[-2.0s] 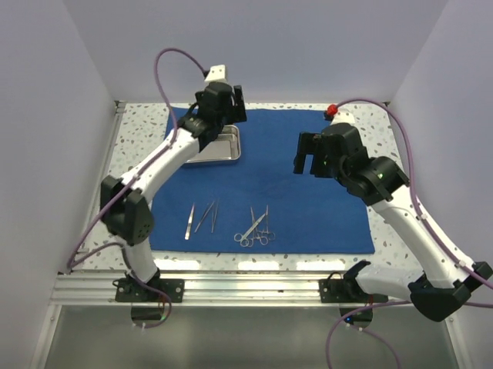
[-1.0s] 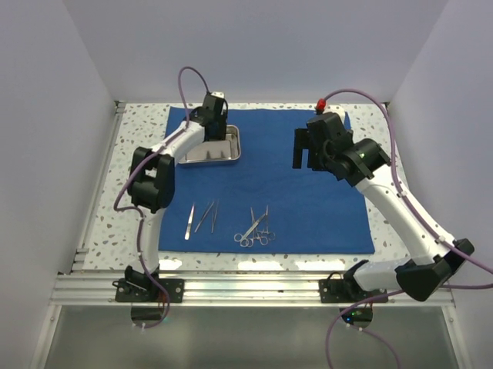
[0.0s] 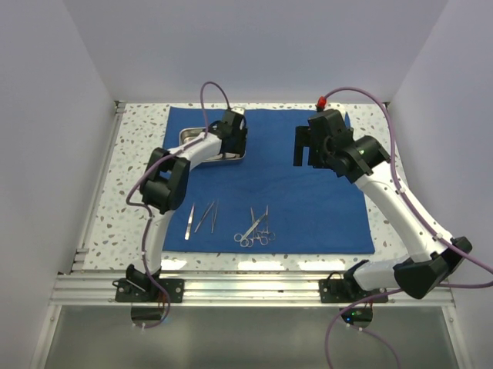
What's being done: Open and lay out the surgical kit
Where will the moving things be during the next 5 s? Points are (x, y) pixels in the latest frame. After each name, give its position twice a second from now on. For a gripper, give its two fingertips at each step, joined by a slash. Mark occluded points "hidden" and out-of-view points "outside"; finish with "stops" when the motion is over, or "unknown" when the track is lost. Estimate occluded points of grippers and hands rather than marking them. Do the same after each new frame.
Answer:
stainless steel tray: (212, 145) (214, 145) (203, 150) (202, 152) stops
robot's left gripper: (226, 149)/(241, 151) (224, 144)/(237, 147) (225, 151)/(225, 151) (223, 152)/(223, 152) (214, 145)/(214, 145) (200, 160)/(219, 161) (201, 152)/(218, 152) (211, 143)/(213, 143) (212, 142)/(212, 142) (206, 139)/(208, 139) (206, 142)/(210, 142)
robot's right gripper: (300, 157)/(331, 157) (299, 156)/(330, 157) (302, 154)/(334, 156) (305, 154)/(337, 156) (308, 155)/(339, 158) (310, 156)/(342, 160) (311, 158)/(343, 163) (308, 159)/(340, 163) (307, 159)/(339, 163) stops

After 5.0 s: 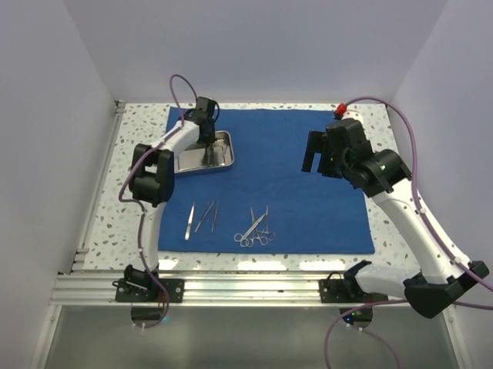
steel scalpel handle: (208, 155) (208, 155) (208, 150) (213, 133) (282, 197) (307, 231) (309, 236) stops
steel scalpel handle: (213, 154) (213, 154) (213, 153) (213, 151) (213, 151) (213, 151) (213, 151) (213, 151) (213, 151) (213, 151) (210, 144)
steel scalpel handle: (223, 152) (223, 152) (223, 152) (223, 148) (223, 148) (223, 148) (223, 148) (223, 148) (223, 148) (223, 148) (219, 142)
robot's left gripper: (206, 142)/(210, 142) (207, 143)/(209, 143) (206, 142)/(206, 142) (206, 110)/(206, 110) (282, 175)/(282, 175) (309, 209)/(309, 209) (293, 206)/(318, 203) (196, 130)/(225, 121) (143, 146)/(164, 136) (159, 160)/(172, 156) (172, 157)/(172, 157)
robot's right gripper: (306, 162)/(337, 166) (306, 162)/(337, 167) (306, 164)/(337, 169) (306, 162)/(337, 167) (318, 164)/(349, 170) (327, 181)/(358, 187) (316, 173)/(348, 176) (235, 103)/(263, 104) (253, 122)/(282, 121) (266, 121)/(295, 120) (251, 112)/(279, 112)

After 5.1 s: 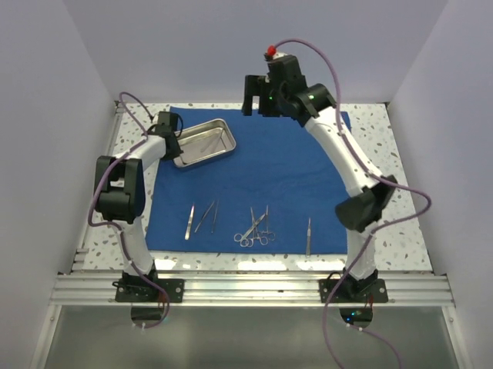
stainless steel tray: (203, 143) (227, 151) (237, 155) stops
steel scalpel handle: (210, 143) (235, 152) (246, 158) (248, 159) (251, 157) (254, 156) (253, 150) (260, 146) (299, 182) (318, 234) (310, 229)
steel scalpel handle: (218, 141) (242, 154) (253, 158) stops
robot's left gripper: (173, 157)/(173, 157) (195, 157)/(195, 157) (199, 162)/(218, 161) (195, 157)/(215, 155) (190, 166)/(210, 165) (189, 166)/(208, 165) (191, 167)/(209, 166) (191, 166)/(209, 165) (196, 157)/(215, 157) (198, 146)/(218, 145) (196, 152)/(215, 152)
robot's right gripper: (243, 111)/(270, 111) (223, 141)/(246, 140) (241, 150)/(262, 151) (248, 158)/(266, 160) (247, 149)/(261, 152) (258, 147)/(258, 147) (254, 141)/(255, 141) (259, 129)/(259, 129) (305, 166)/(306, 166) (321, 222)/(322, 222) (312, 220)/(312, 220)

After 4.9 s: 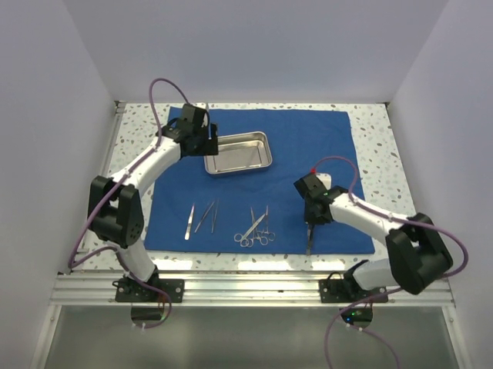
stainless steel tray: (238, 153) (238, 153) (238, 153) (238, 153) (239, 153) (239, 153) (239, 152) (239, 152) (239, 152) (240, 152) (226, 146)
steel scalpel handle: (253, 157) (253, 157) (253, 157) (253, 157) (253, 157) (253, 156) (255, 154) (256, 150) (253, 138) (286, 148) (306, 193)
robot's left gripper: (196, 152)/(216, 152) (194, 151)/(213, 151) (193, 151)/(213, 151) (190, 155)/(210, 155) (184, 159)/(205, 159) (179, 168)/(200, 168) (175, 171)/(196, 172) (176, 171)/(197, 172) (183, 172)/(203, 173) (195, 165)/(212, 163) (210, 156)/(210, 156)
robot's right gripper: (313, 221)/(313, 221) (304, 210)/(311, 209) (276, 143)/(301, 142) (238, 130)/(258, 130) (245, 149)/(263, 150) (247, 145)/(263, 148) (257, 141)/(260, 142) (259, 141)/(259, 141) (256, 124)/(256, 124) (288, 120)/(288, 120) (323, 207)/(323, 207)

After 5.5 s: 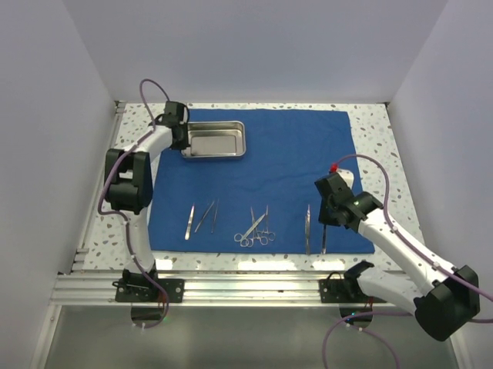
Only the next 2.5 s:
steel scalpel handle: (307, 222) (307, 222) (290, 221) stops
steel scalpel handle: (324, 237) (314, 234) (308, 233) stops
robot's left gripper: (183, 148)/(183, 148) (163, 146)/(187, 147) (156, 127)/(182, 126) (167, 132)/(195, 130) (154, 171)/(182, 168) (152, 185)/(180, 181)
robot's right gripper: (325, 218)/(325, 218) (315, 218)/(315, 218) (298, 212)/(324, 214) (313, 158)/(344, 164) (335, 199)/(364, 202) (333, 210)/(361, 212)

